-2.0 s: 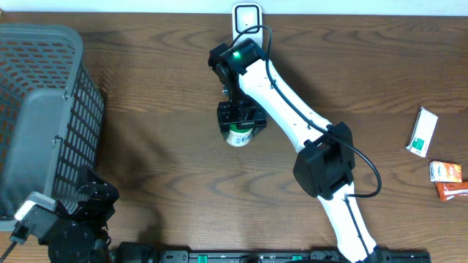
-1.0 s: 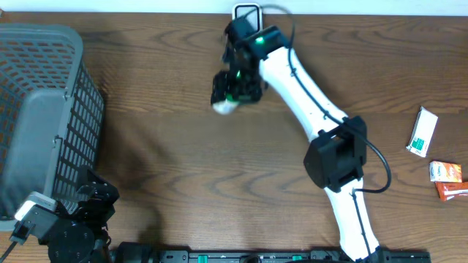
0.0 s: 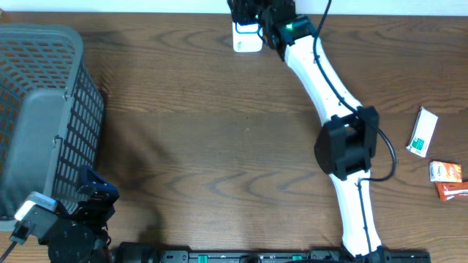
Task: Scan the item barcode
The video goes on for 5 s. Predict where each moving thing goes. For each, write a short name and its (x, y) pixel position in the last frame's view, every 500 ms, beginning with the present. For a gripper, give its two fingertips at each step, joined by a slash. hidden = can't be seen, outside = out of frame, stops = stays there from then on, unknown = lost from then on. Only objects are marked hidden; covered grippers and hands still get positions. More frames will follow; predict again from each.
robot's left gripper: (57, 200)/(85, 167) (57, 200)/(85, 167) (57, 200)/(85, 167) (57, 200)/(85, 167) (57, 200)/(85, 167) (57, 200)/(85, 167) (57, 200)/(85, 167) (57, 200)/(85, 167) (57, 200)/(85, 167) (57, 200)/(85, 167) (79, 203)/(108, 172)
robot's right gripper: outside (235, 8)/(255, 4) outside (254, 27)/(274, 23) (348, 41)/(375, 44) (447, 86)/outside (449, 139)/(464, 157) (460, 121)/outside outside outside outside

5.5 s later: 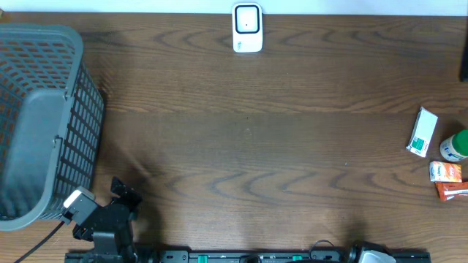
robot's left gripper: (87, 209)/(114, 180) (86, 209)/(113, 180) (86, 209)/(113, 180) (86, 209)/(113, 180) (86, 209)/(113, 180) (86, 209)/(113, 180) (86, 209)/(113, 180) (86, 209)/(113, 180) (86, 209)/(113, 180) (84, 209)/(111, 180) (90, 169)/(112, 146)
robot's right gripper: outside outside outside outside (444, 253)/outside (399, 178)/outside (354, 143)/(404, 138) (338, 149)/(379, 146) stops

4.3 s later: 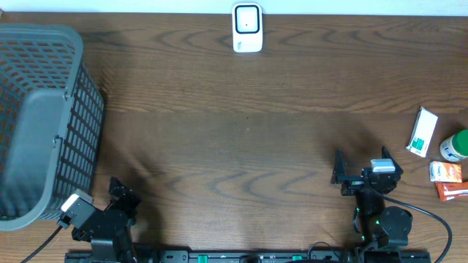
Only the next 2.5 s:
robot's left gripper: (86, 209)/(113, 180) (82, 181)/(104, 154) (90, 169)/(111, 146) (98, 160)/(133, 145) (107, 156)/(143, 146) (108, 155)/(144, 146)

